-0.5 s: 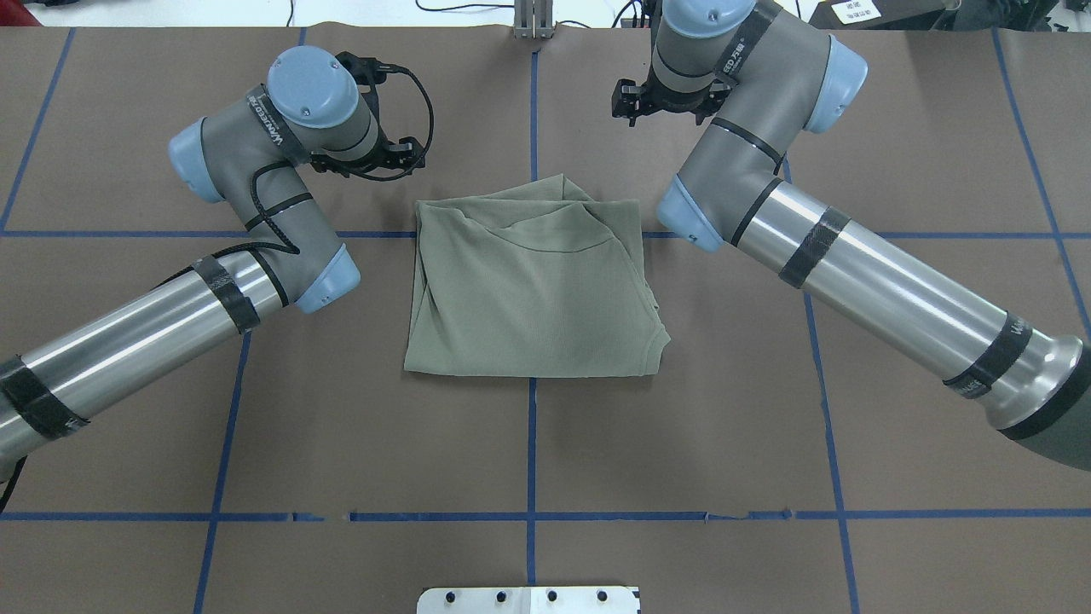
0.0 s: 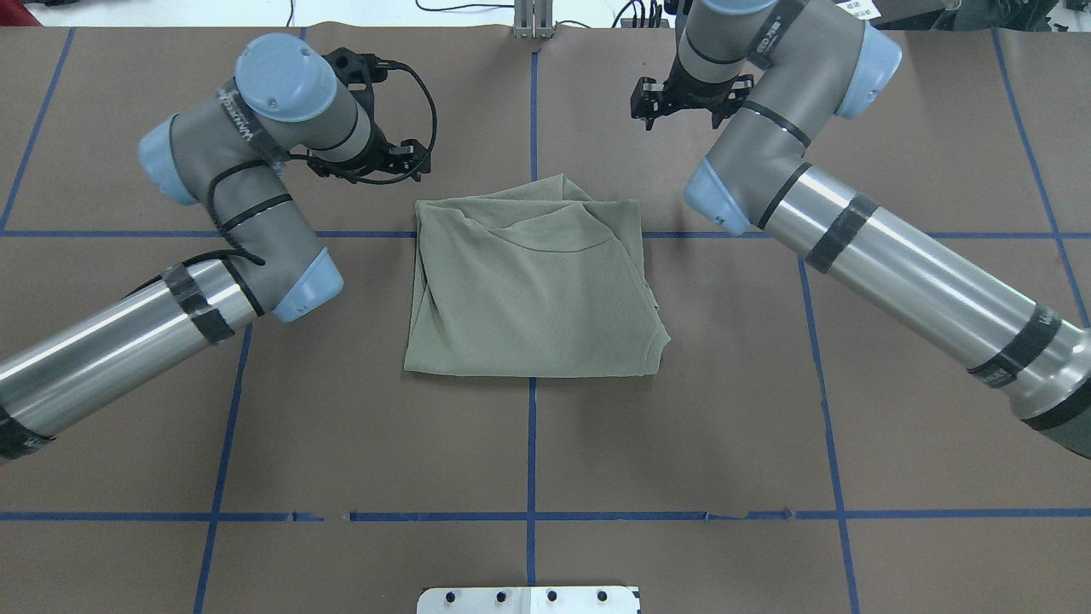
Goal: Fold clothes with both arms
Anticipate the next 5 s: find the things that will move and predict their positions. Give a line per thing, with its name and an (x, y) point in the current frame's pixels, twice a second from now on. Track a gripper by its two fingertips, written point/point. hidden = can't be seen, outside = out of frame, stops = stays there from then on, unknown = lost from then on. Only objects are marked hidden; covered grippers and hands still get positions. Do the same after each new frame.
robot's left gripper: (357, 177)/(415, 176) (276, 171)/(341, 183) (77, 123)/(152, 153) outside outside outside outside outside outside outside outside
robot's right gripper: (651, 126)/(711, 124) (788, 104)/(848, 95) (1022, 90)/(1085, 71) outside outside outside outside stops

